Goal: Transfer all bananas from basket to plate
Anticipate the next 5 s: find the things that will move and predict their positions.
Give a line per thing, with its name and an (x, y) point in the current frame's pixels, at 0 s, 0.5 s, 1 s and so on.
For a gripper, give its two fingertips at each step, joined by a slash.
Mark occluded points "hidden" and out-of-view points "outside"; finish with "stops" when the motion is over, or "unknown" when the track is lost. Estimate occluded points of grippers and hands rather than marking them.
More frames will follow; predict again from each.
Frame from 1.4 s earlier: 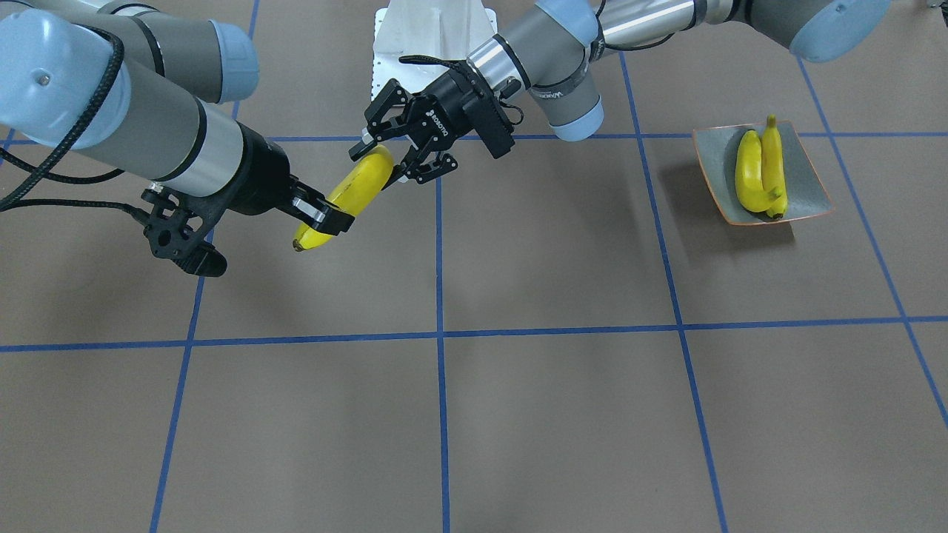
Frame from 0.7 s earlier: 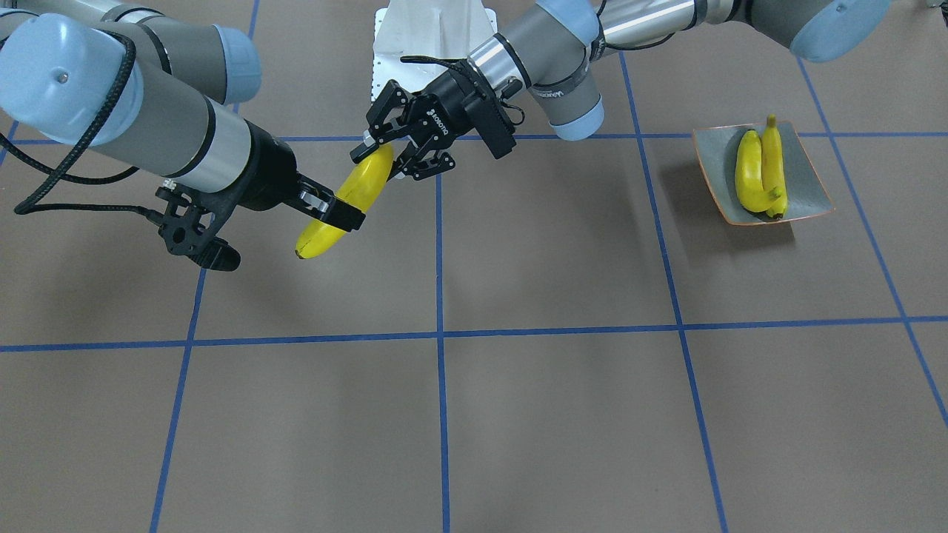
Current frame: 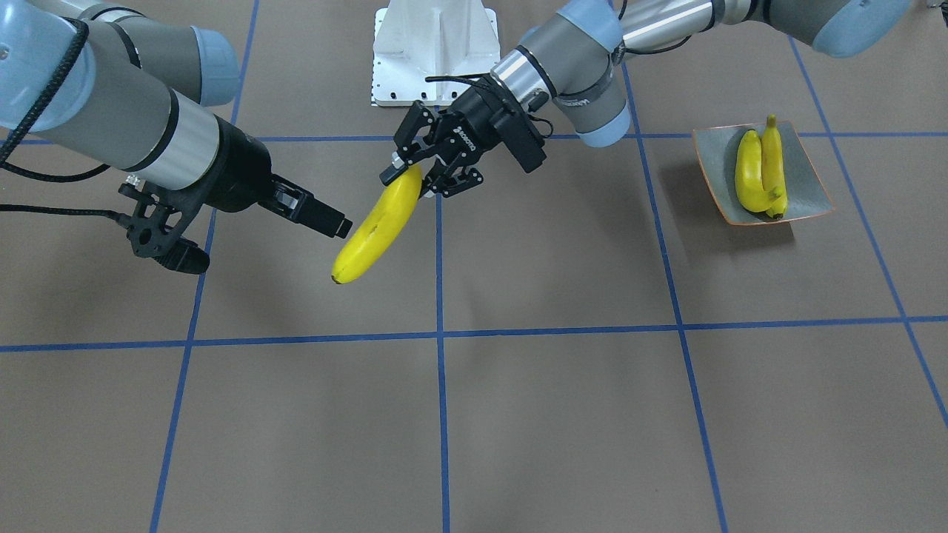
yellow banana: (381, 227) (549, 220) (716, 213) (820, 208) (849, 203) (801, 188) (788, 187) (776, 185) (771, 183) (767, 181) (760, 181)
robot's left gripper: (403, 203)/(384, 184) (538, 204)/(521, 187) (728, 177)/(710, 164) (844, 173)/(819, 166) (830, 169)/(800, 167) (807, 160)/(777, 159) (815, 160)/(784, 162) (792, 159)/(764, 160) (783, 156)/(756, 159) (782, 156)/(757, 160) (777, 161)/(754, 164)
robot's right gripper: (346, 232)/(296, 206) (308, 266)/(260, 238) (270, 285)/(224, 256) (257, 297)/(212, 266) (266, 296)/(220, 267) (268, 287)/(222, 259) (264, 284)/(218, 257) (257, 282)/(212, 255) (250, 275)/(205, 248) stops

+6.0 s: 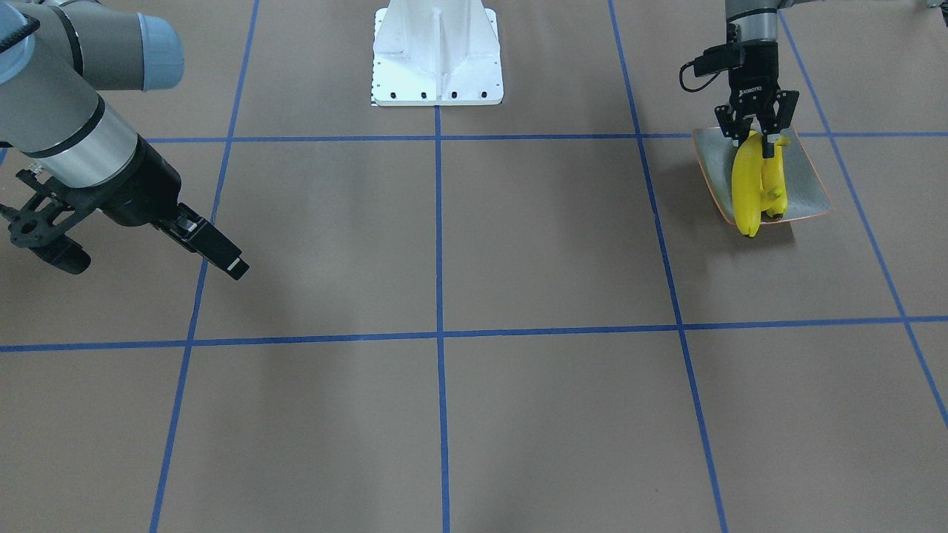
robot's left gripper: (764, 159)/(743, 162) (763, 159)/(743, 162) (763, 159)/(741, 161) (766, 155)/(732, 158) (757, 147)/(711, 147) (722, 128)/(673, 122) (684, 129)/(632, 118) (674, 172)/(619, 161) (713, 222)/(653, 208) (774, 262)/(710, 245) (839, 284)/(771, 264)
robot's right gripper: (241, 274)/(198, 246) (238, 272)/(195, 245) (238, 271)/(195, 244) (238, 272)/(195, 244) (239, 272)/(196, 244) (237, 272)/(192, 246) (224, 274)/(177, 251) (180, 282)/(128, 264) (64, 290)/(2, 282) outside outside

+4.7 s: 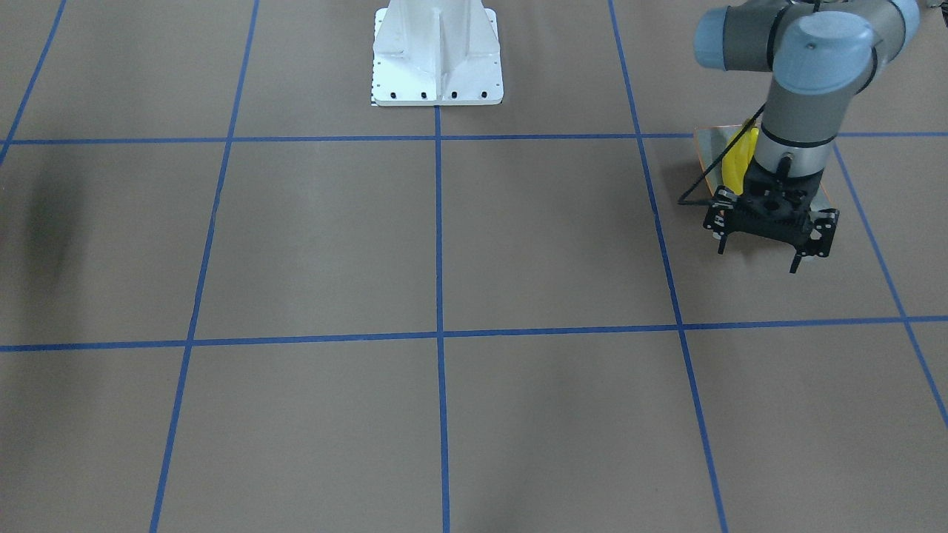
robot's left gripper: (807, 275)/(740, 256) (849, 287)/(781, 265) (850, 290)/(782, 268) (848, 291)/(780, 269) (847, 294)/(780, 272) stops

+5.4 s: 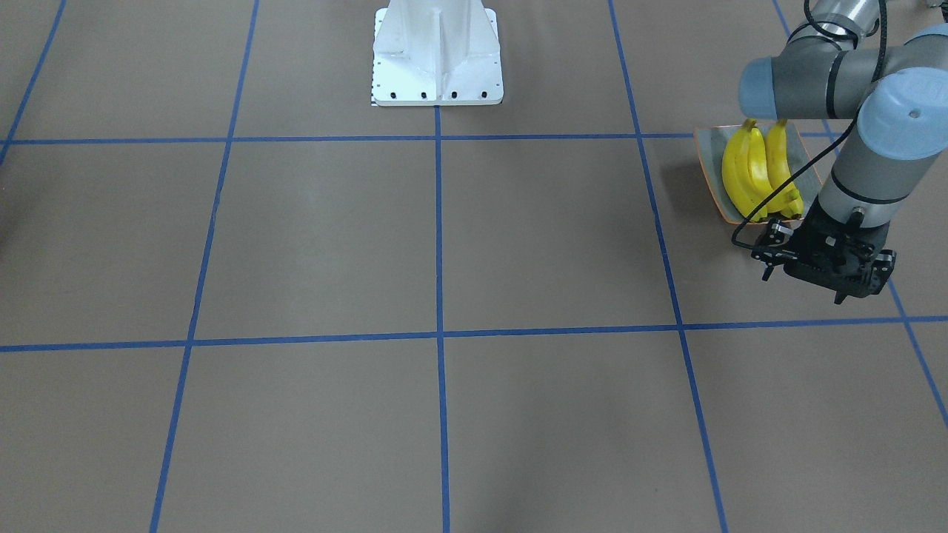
robot's left gripper: (835, 298)/(769, 277) (831, 298)/(765, 276) (829, 298)/(762, 276) (828, 297)/(761, 276) (826, 296)/(759, 275) (816, 296)/(751, 275) (812, 295)/(747, 274) (809, 294)/(744, 274) (795, 300)/(730, 278) (721, 327)/(656, 307) (641, 328)/(581, 307)

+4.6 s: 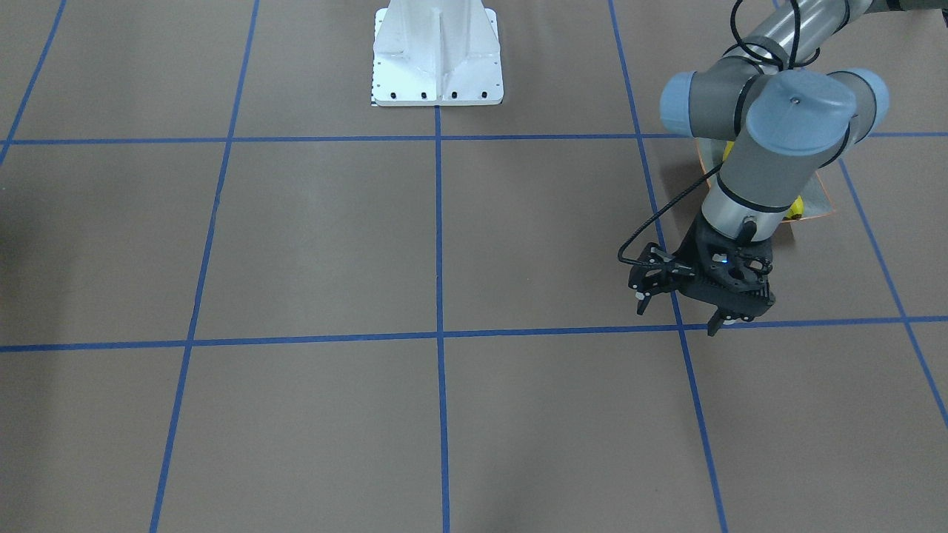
long bright yellow banana: hidden hidden (26, 288) (104, 274) (190, 240) (227, 230) (255, 225) (290, 225) (317, 227) (331, 227) (342, 225)
robot's left gripper: (708, 330)/(643, 311) (627, 323)/(567, 301) (527, 273)/(477, 242) (441, 232)/(396, 193) (398, 214)/(357, 169) (381, 200)/(342, 154) (382, 206)/(348, 161) (385, 206)/(353, 162) (387, 209)/(355, 164) (389, 213)/(357, 168) (392, 222)/(361, 179)
robot's right gripper: outside outside outside (63, 324)/(39, 323) (153, 283)/(132, 280) (179, 273)/(158, 271) (217, 269)/(196, 266) (255, 269)/(234, 265) (275, 273)/(254, 266) (287, 270)/(267, 261) (294, 261)/(274, 251)

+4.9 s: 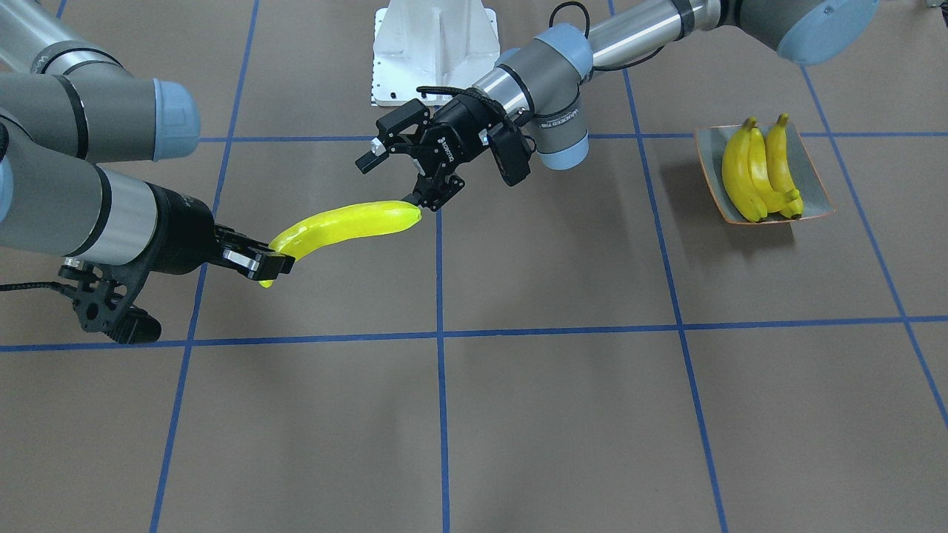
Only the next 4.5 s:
long bright yellow banana: (341, 227) (344, 222) (346, 219) (346, 220) (345, 221) (345, 219) (344, 218) (345, 219) (354, 226) (363, 234)
robot's left gripper: (391, 219)/(360, 176) (394, 228)/(364, 186) (396, 237)/(367, 199) (388, 237)/(368, 211) (387, 235)/(366, 209) (383, 233)/(365, 210) (379, 230)/(366, 213) (379, 230)/(366, 214) (379, 230)/(367, 214) (402, 244)/(389, 230)
robot's right gripper: (293, 263)/(273, 253) (298, 257)/(278, 248) (300, 255)/(280, 245) (300, 255)/(280, 245) (297, 257)/(278, 247) (296, 258)/(276, 248) (296, 258)/(276, 248) (302, 260)/(265, 243) (306, 263)/(254, 239) (285, 266)/(234, 241)

